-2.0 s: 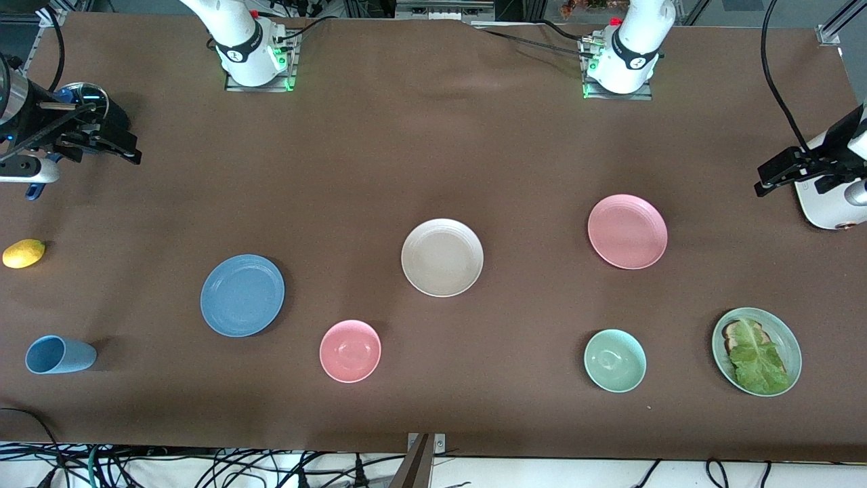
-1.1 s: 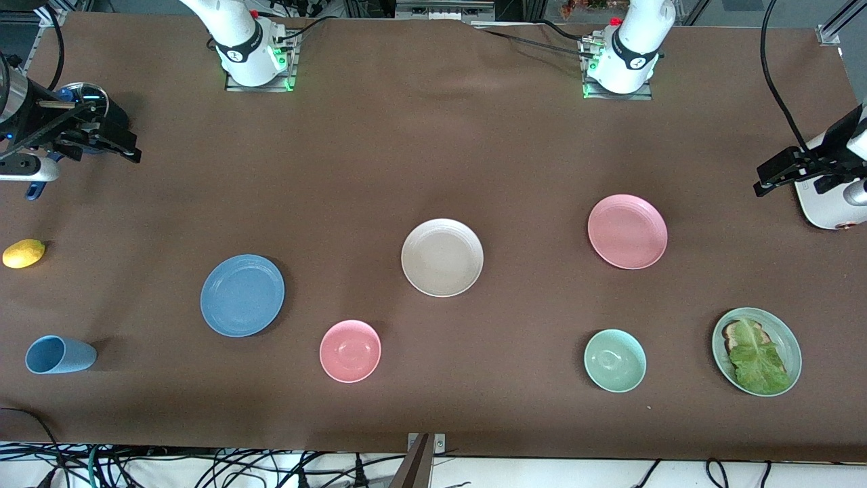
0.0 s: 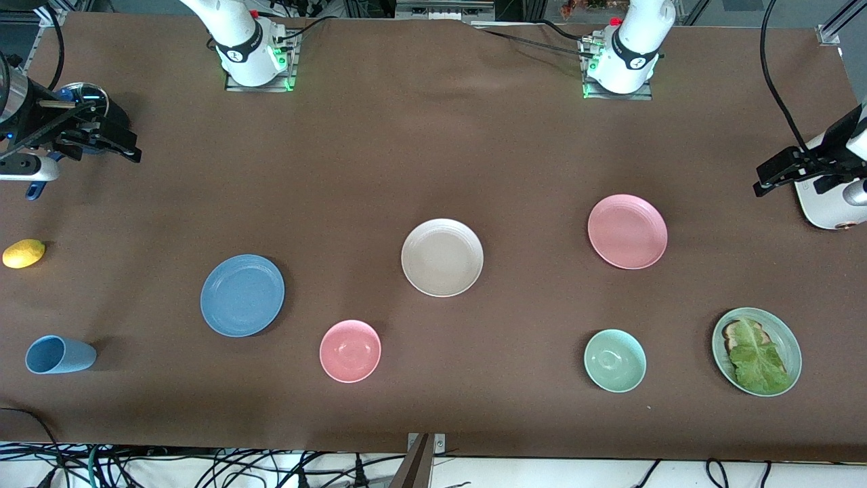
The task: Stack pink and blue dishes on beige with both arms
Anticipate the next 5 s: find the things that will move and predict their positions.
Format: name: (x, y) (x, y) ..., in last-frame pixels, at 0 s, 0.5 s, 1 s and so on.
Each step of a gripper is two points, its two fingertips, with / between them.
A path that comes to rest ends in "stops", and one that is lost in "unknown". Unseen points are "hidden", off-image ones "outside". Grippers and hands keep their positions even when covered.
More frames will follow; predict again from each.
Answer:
robot's left gripper: (758, 191)/(814, 188) (758, 191)/(814, 188) (758, 191)/(814, 188) (758, 191)/(814, 188) (758, 191)/(814, 188) (758, 191)/(814, 188) (757, 190)/(814, 188) (745, 198)/(799, 196) (724, 219)/(772, 215) (693, 241)/(735, 237) (671, 242)/(709, 239)
robot's right gripper: (82, 156)/(136, 158) (82, 156)/(136, 158) (82, 156)/(136, 158) (82, 156)/(136, 158) (82, 156)/(136, 158) (77, 164)/(132, 165) (70, 168)/(124, 171) (71, 168)/(124, 171) (85, 177)/(137, 180) (89, 186)/(141, 183) (113, 210)/(162, 207)

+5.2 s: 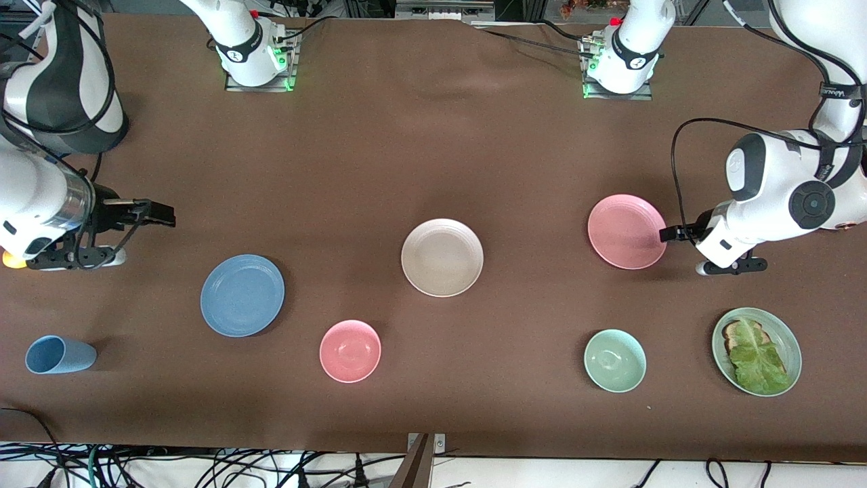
pink plate: (627, 232) (627, 232) (627, 232) (623, 234) (613, 239) (596, 243) (550, 242) (507, 235) (463, 233) (451, 242) (445, 252)
robot's left gripper: (663, 238)/(700, 235) (649, 229)/(683, 226) (653, 224)/(685, 224) (657, 226)/(670, 226) (658, 232)/(662, 232) (637, 234)/(639, 233) (591, 230)/(593, 230) (541, 224)/(543, 223) (500, 226)/(502, 226) (484, 238)/(486, 238) (483, 251)/(496, 249)
robot's right gripper: (124, 226)/(171, 223) (148, 261)/(191, 257) (159, 277)/(199, 275) (172, 285)/(209, 282) (177, 292)/(213, 290) (183, 292)/(213, 291) (189, 292)/(212, 291) (194, 292)/(209, 291) (200, 291)/(206, 291) (201, 292)/(204, 292) (192, 296)/(194, 296)

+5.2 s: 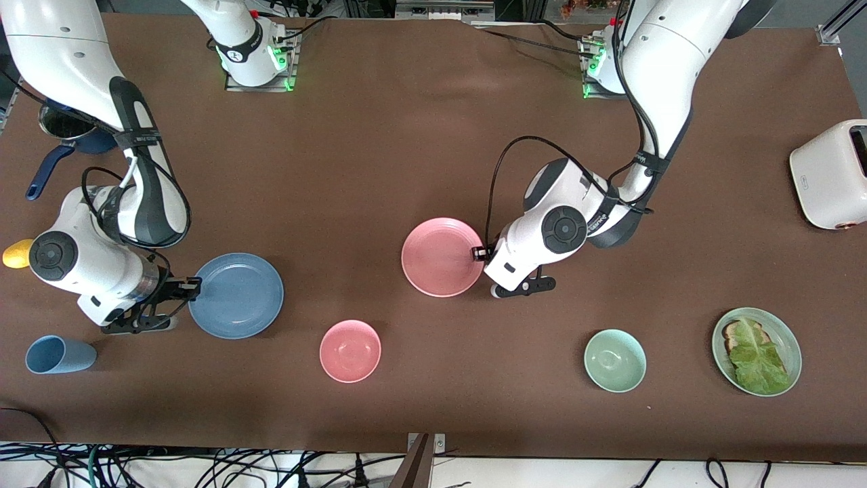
blue plate: (236, 296) (251, 290) (307, 280) (384, 261) (427, 251) (437, 253) stops
robot's left gripper: (479, 257)/(502, 253) (501, 268)/(537, 260) (551, 274)/(588, 265) (616, 271)/(654, 263) (669, 259)/(709, 254) (701, 222)/(747, 216) (728, 187)/(782, 179) (742, 178)/(796, 175) stops
robot's right gripper: (189, 297)/(192, 297) (201, 292)/(204, 292) (257, 278)/(259, 278) (344, 251)/(346, 251) (387, 237)/(389, 238) (405, 238)/(407, 238) (403, 240)/(405, 241) (394, 241)/(407, 246) (367, 248)/(402, 259) (282, 255)/(325, 262) (212, 232)/(260, 239)

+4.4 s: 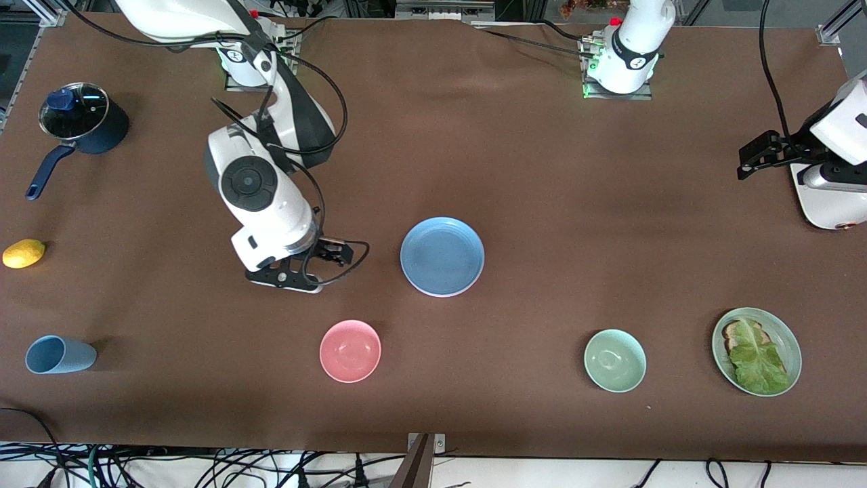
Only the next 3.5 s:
robot's right gripper: (299, 255)/(340, 262) (222, 237)/(269, 245) (160, 211)/(211, 213) (87, 159)/(142, 157) (94, 142)/(149, 138) (75, 148)/(128, 147) (69, 150)/(123, 149) (60, 149)/(116, 150)

